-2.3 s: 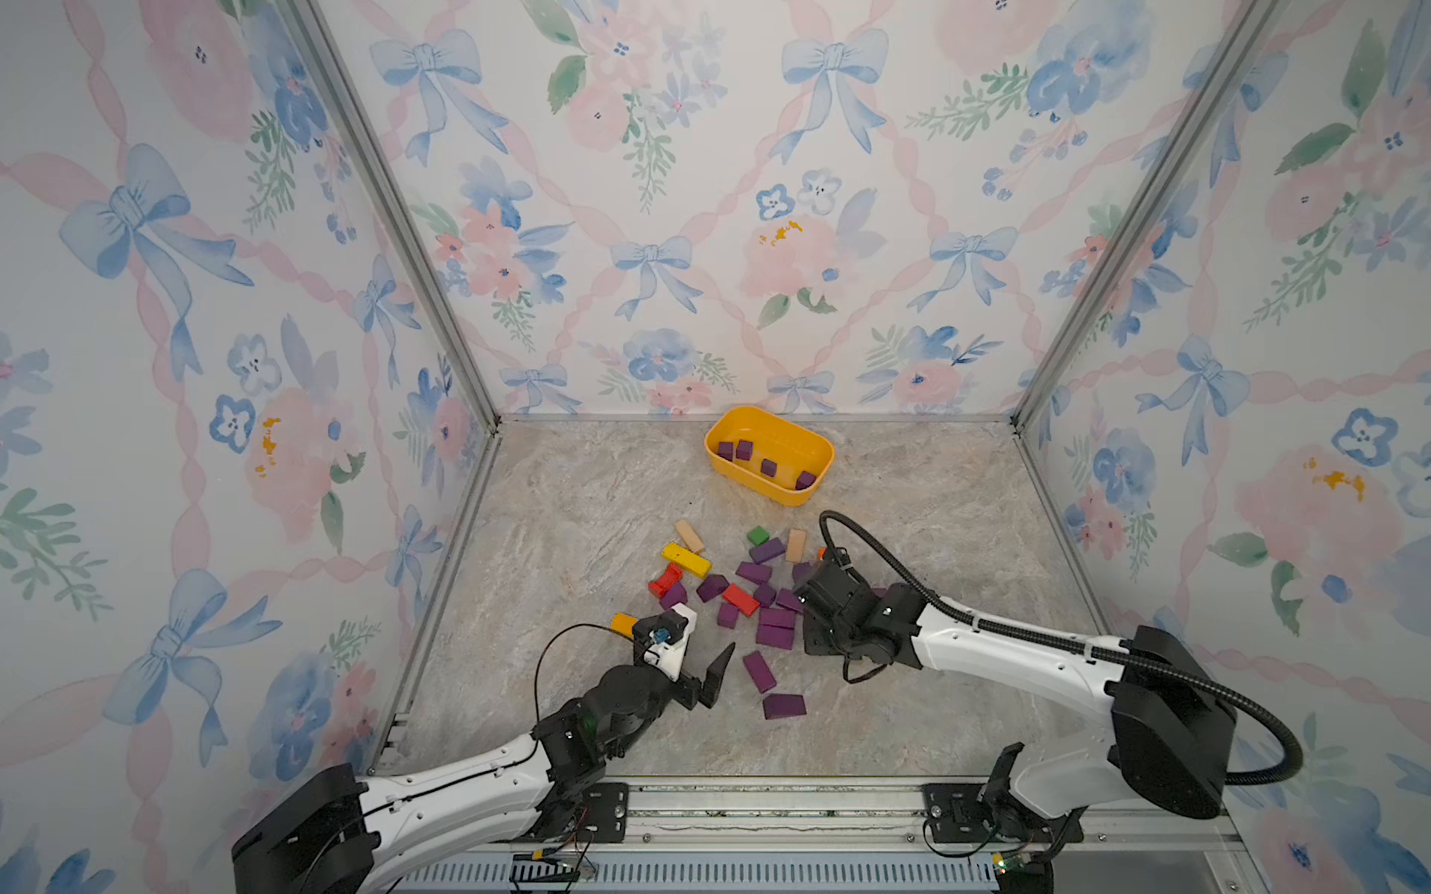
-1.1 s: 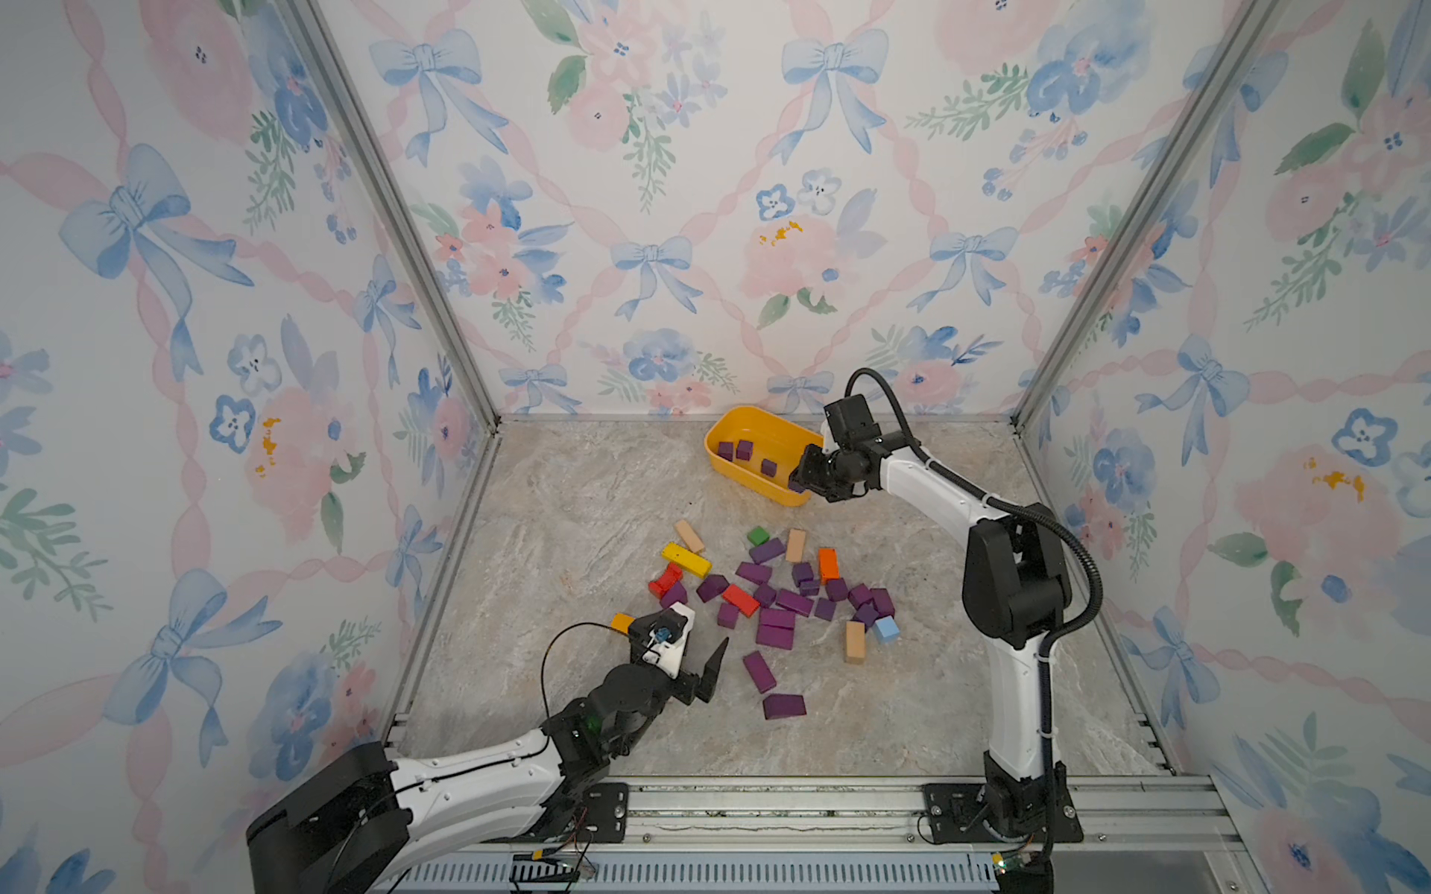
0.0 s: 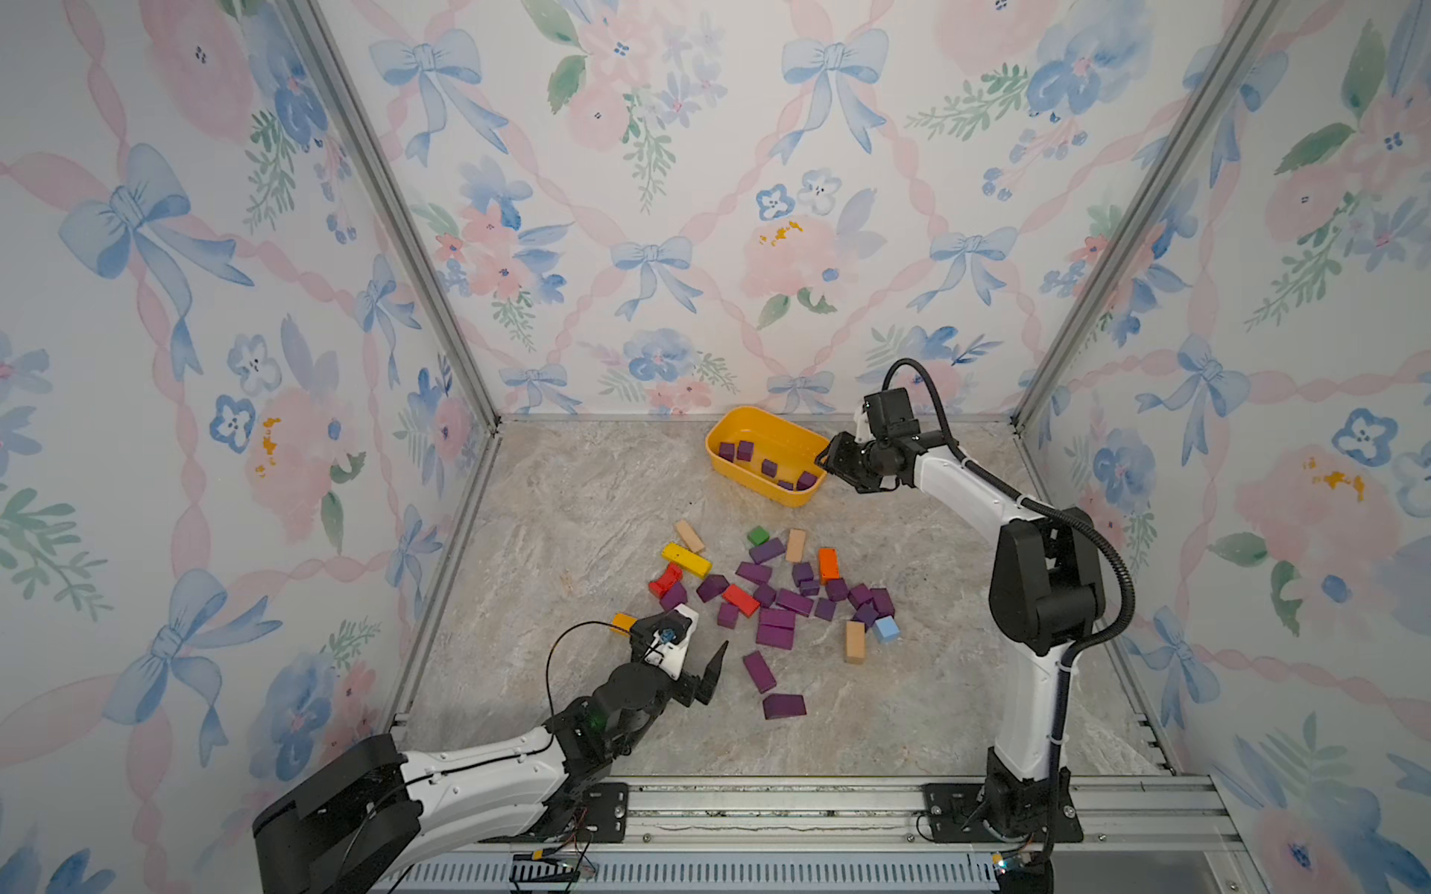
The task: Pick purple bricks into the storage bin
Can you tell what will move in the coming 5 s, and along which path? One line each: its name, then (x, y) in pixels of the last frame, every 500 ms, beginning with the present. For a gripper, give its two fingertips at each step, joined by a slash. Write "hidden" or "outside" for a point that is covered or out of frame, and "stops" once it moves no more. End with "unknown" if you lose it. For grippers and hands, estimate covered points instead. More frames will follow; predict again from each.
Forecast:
yellow storage bin: (769, 454) (769, 454) (769, 454) (765, 459) (763, 468) (765, 477) stops
small purple cube: (787, 485) (787, 485) (787, 485) (786, 489) (788, 497) (794, 506) stops
robot's left gripper: (675, 611)/(726, 644) (675, 611)/(726, 643) (674, 610)/(725, 643) (673, 611)/(724, 643) (673, 611)/(724, 642) (673, 611)/(724, 643) (671, 611)/(723, 639) (670, 587)/(725, 606) (669, 600)/(725, 609) (663, 614)/(717, 619) (665, 621)/(705, 625)
robot's right gripper: (816, 460)/(835, 470) (813, 467)/(829, 475) (810, 479)/(822, 485) (811, 483)/(819, 486) (814, 485)/(820, 487) (821, 503)/(827, 505) (815, 502)/(844, 510) (833, 515)/(871, 521) (884, 537)/(936, 543) (886, 555)/(932, 558) (881, 569)/(925, 574)

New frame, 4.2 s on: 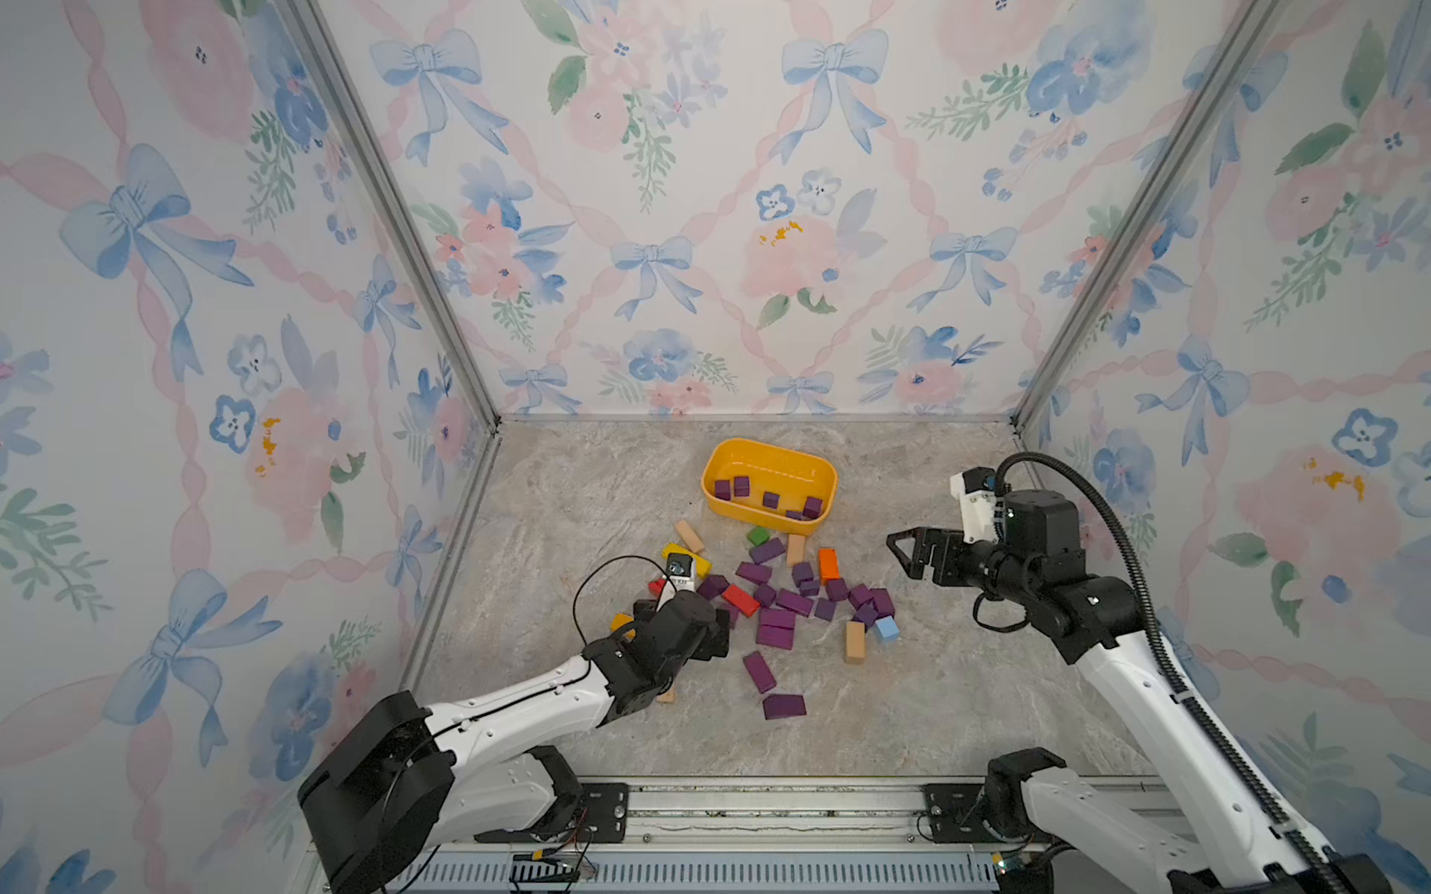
robot's left gripper: (666, 604)/(722, 610) (662, 617)/(706, 620) (670, 625)/(701, 629) (675, 629)/(693, 632) (689, 610)/(705, 613) (715, 560)/(732, 563) (751, 513)/(767, 518) (764, 474)/(779, 478) (747, 455)/(790, 469) (732, 444)/(783, 460) (701, 481)/(761, 503)
robot's right gripper: (891, 539)/(941, 543) (884, 565)/(929, 569) (881, 570)/(924, 576) (880, 571)/(925, 578) (883, 574)/(928, 583) (884, 570)/(930, 582) (895, 564)/(941, 583) (903, 561)/(949, 581) (907, 565)/(957, 583) (895, 576)/(948, 584) (866, 592)/(916, 592)

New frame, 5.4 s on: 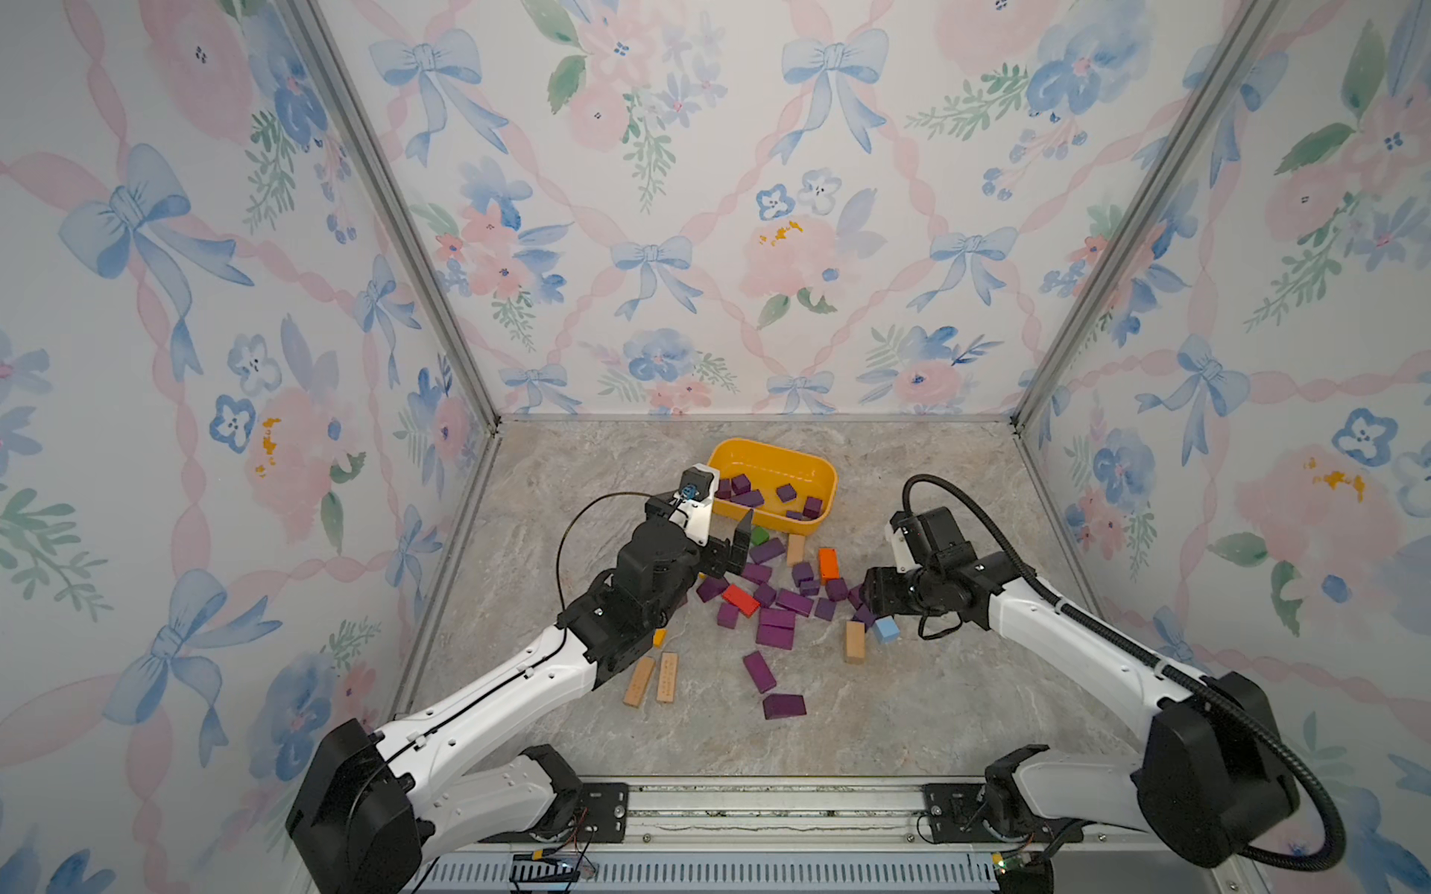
small purple cube: (859, 595) (859, 595) (859, 595) (859, 592) hidden hidden hidden (801, 483) (778, 483) stops
robot's left gripper: (689, 490)/(750, 513) (686, 498)/(746, 521) (684, 500)/(745, 522) (684, 504)/(744, 525) (684, 504)/(744, 525) (680, 518)/(739, 540) (682, 521)/(739, 543) (685, 525)/(742, 547) (686, 527)/(742, 549) (664, 537)/(721, 550) (643, 554)/(700, 561)
robot's right gripper: (861, 594)/(898, 594) (848, 593)/(877, 592) (849, 598)/(872, 597) (853, 594)/(869, 594) (854, 577)/(870, 577) (850, 544)/(864, 544) (818, 484)/(832, 485) (800, 468)/(818, 472) (799, 468)/(828, 473) (857, 488)/(900, 489) (897, 534)/(950, 538)

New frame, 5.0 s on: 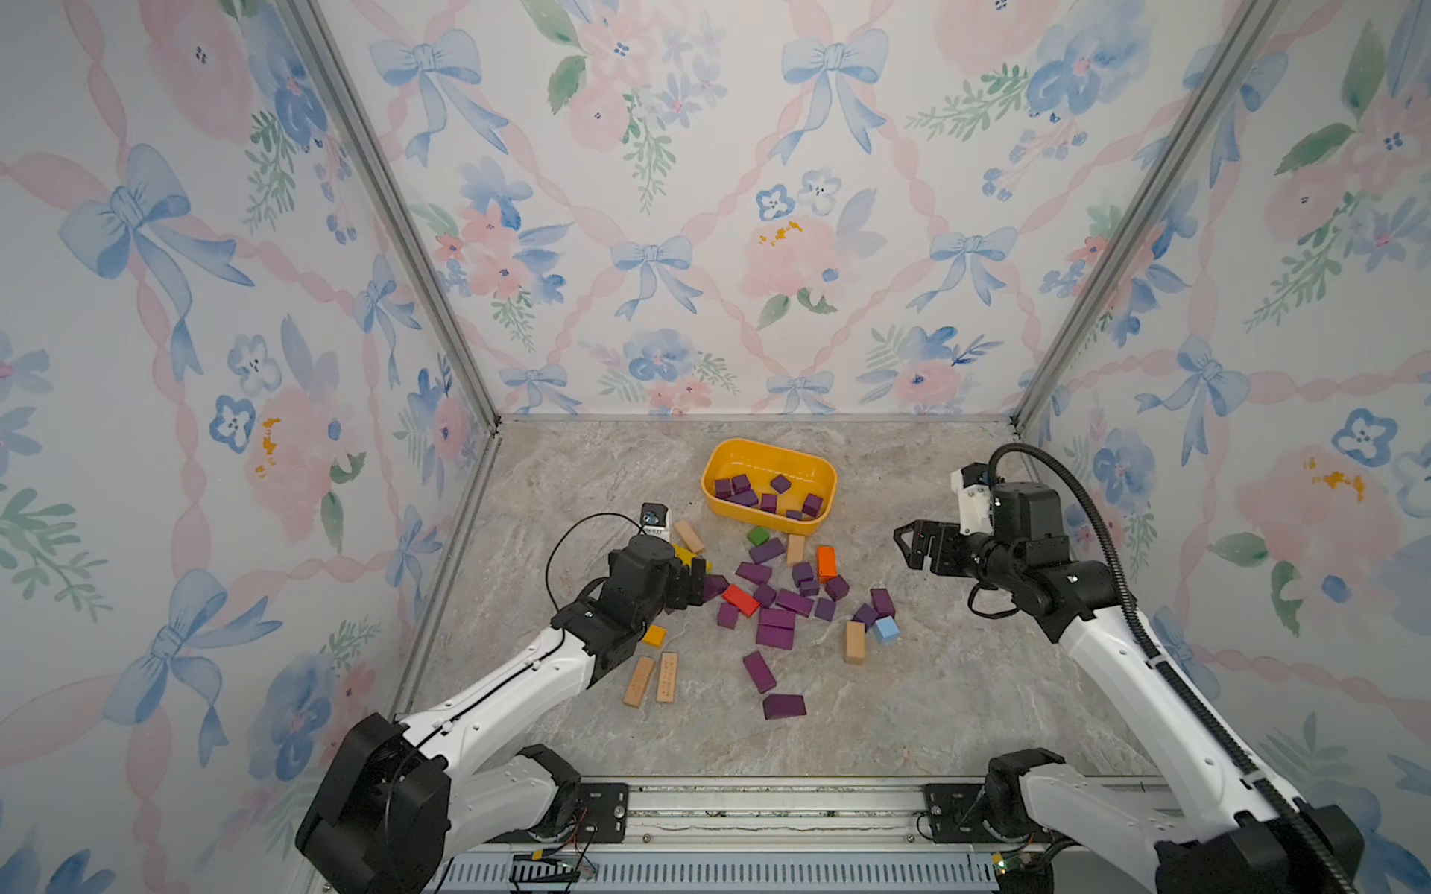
robot's left gripper: (643, 554)/(700, 561) (656, 578)/(700, 586) (665, 577)/(701, 585) (668, 583)/(698, 591) (674, 581)/(700, 588) (677, 589)/(701, 594) (697, 594)/(719, 601) (707, 586)/(730, 595) (694, 581)/(718, 587) (692, 589)/(716, 595) (694, 597)/(710, 601)
robot's right gripper: (897, 534)/(950, 538) (890, 546)/(938, 550) (890, 552)/(938, 558) (893, 559)/(943, 566) (898, 562)/(949, 570) (896, 565)/(947, 574) (895, 566)/(946, 576) (898, 565)/(949, 575) stops

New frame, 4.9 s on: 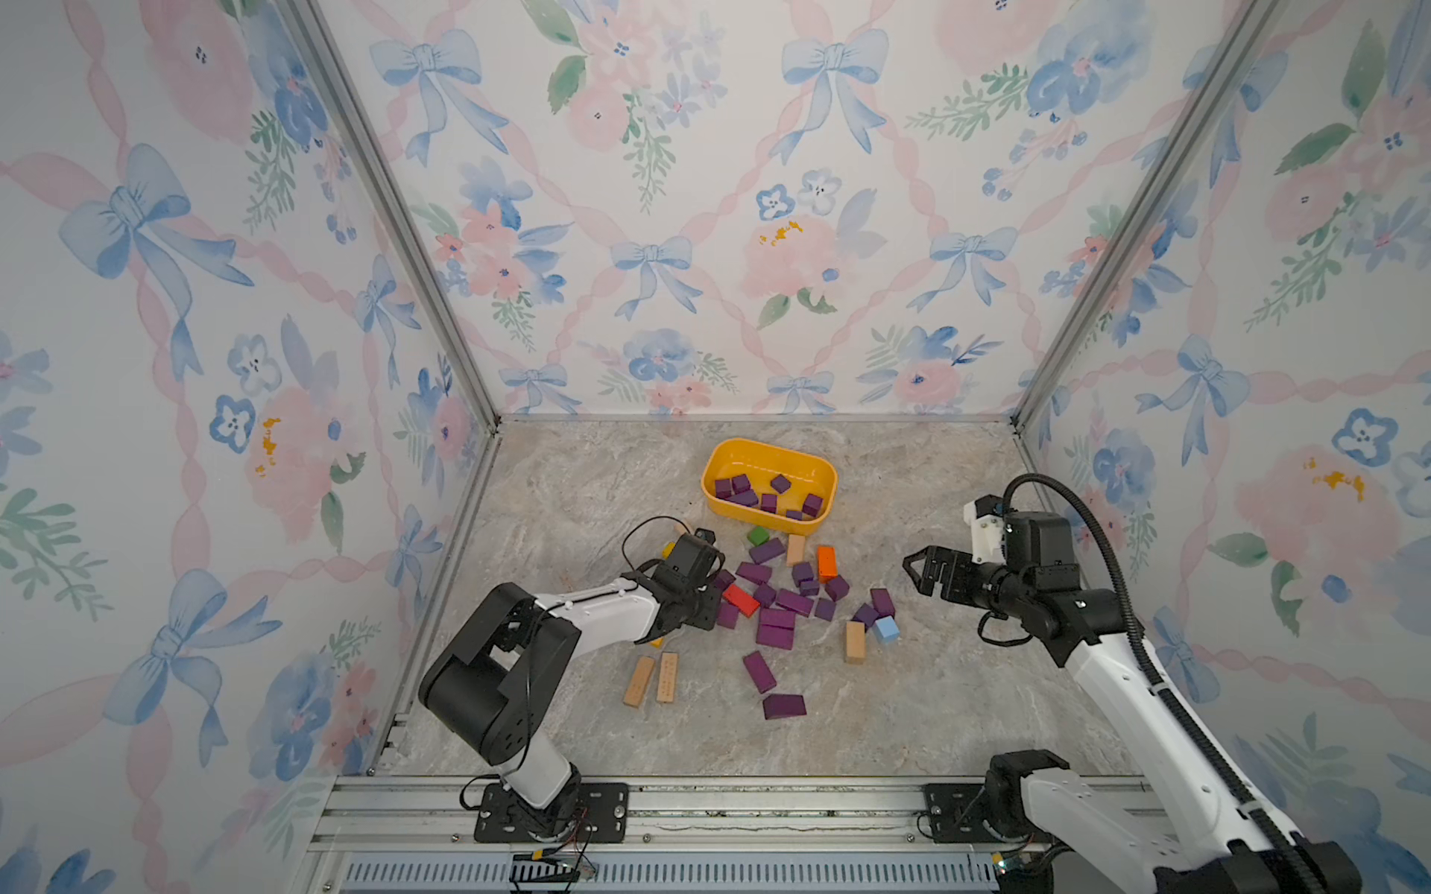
robot's left gripper: (693, 599)/(710, 604) (698, 582)/(714, 587) (723, 529)/(739, 533) (742, 473)/(757, 477) (736, 469)/(765, 477) (719, 453)/(768, 467) (695, 484)/(750, 502) (661, 543)/(717, 561) (668, 565)/(721, 586) (674, 571)/(725, 600) (653, 566)/(707, 584)
robot's right gripper: (907, 562)/(958, 574) (901, 560)/(949, 571) (895, 557)/(940, 568) (894, 560)/(939, 573) (889, 562)/(933, 577) (889, 561)/(933, 577) (877, 555)/(924, 563) (835, 568)/(886, 564) (825, 583)/(862, 577) (826, 633)/(860, 616) (792, 700)/(815, 665)

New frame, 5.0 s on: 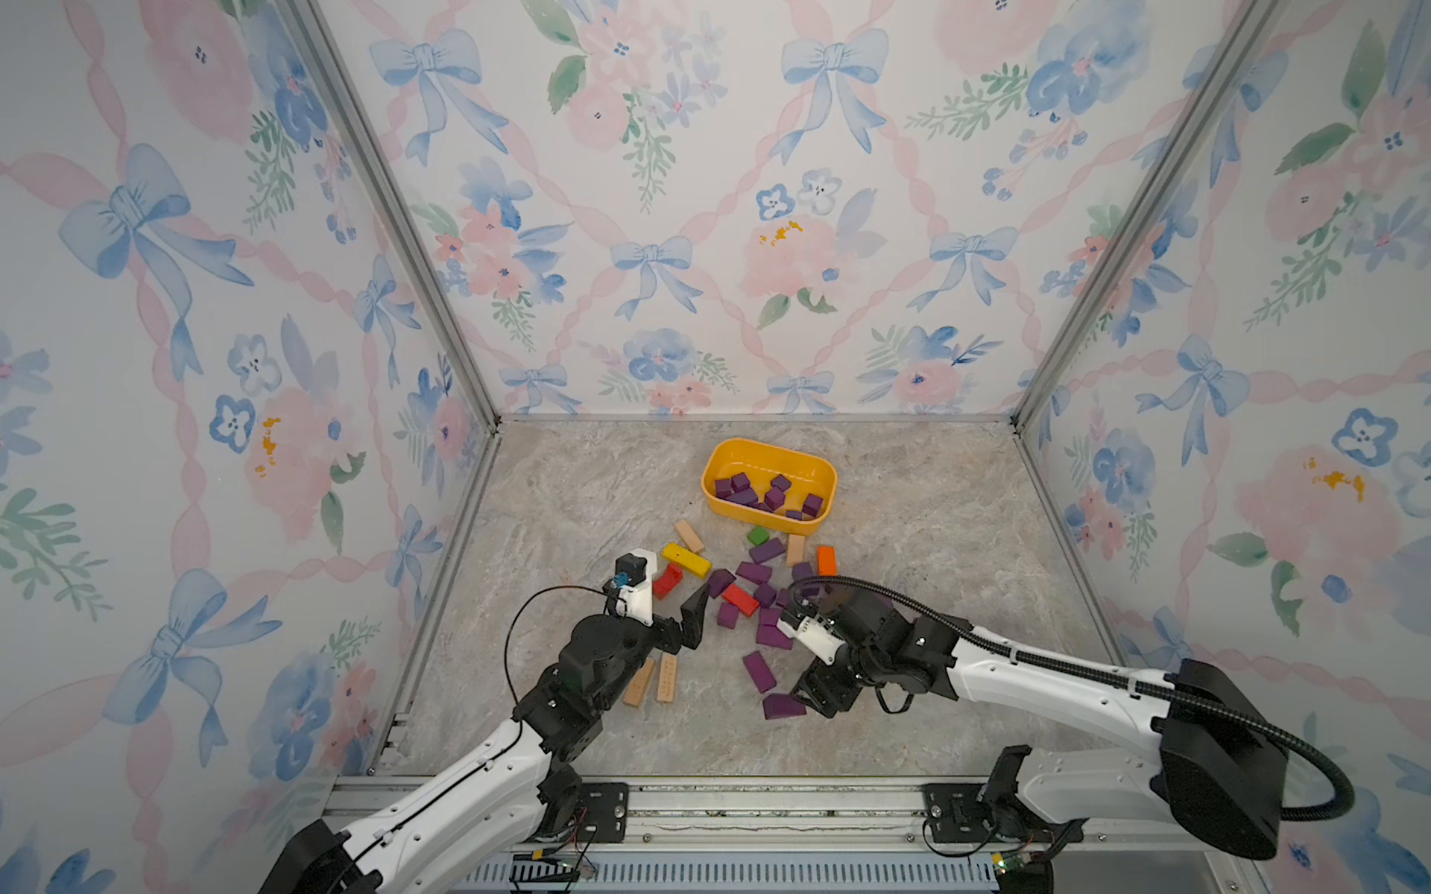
long purple brick: (783, 704) (783, 704) (782, 703) (780, 702) (780, 697) (790, 680) (798, 593) (803, 502) stops
robot's right gripper: (794, 697)/(817, 662) (785, 733)/(801, 694) (782, 725)/(797, 689) (775, 719)/(788, 686) (775, 711)/(782, 693) (785, 693)/(793, 679) (795, 609)/(806, 599) (795, 488)/(809, 483) (791, 453)/(819, 450) (816, 477)/(854, 472) (860, 535)/(909, 525)

